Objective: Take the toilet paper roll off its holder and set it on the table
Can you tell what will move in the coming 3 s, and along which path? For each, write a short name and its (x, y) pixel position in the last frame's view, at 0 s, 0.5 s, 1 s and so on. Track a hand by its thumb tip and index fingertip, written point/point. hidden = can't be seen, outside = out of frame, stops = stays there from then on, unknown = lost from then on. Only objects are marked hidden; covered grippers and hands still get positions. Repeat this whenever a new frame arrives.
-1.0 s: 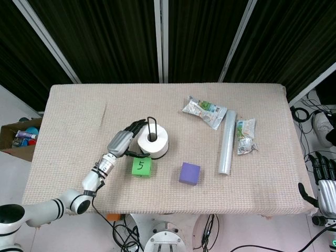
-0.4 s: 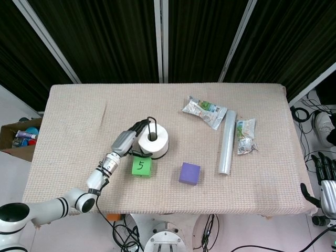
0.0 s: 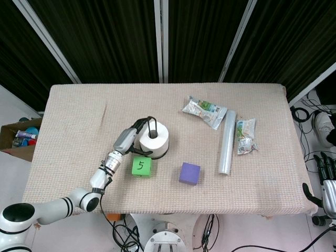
white toilet paper roll: (154, 139) (152, 137) (148, 121) (94, 99) (91, 120) (104, 134) (102, 137)
left robot hand: (152, 152)/(151, 118) (151, 148)/(146, 113) (146, 137)/(139, 98) (97, 119)/(76, 78) (93, 134)/(78, 102) (102, 148)/(92, 113) (89, 151)/(77, 115)
right robot hand: (304, 183)/(314, 155) (303, 183)/(314, 155) (302, 183)/(313, 155) (296, 184)/(305, 155) (293, 184)/(301, 156) (296, 185)/(304, 156) (298, 184)/(307, 156)

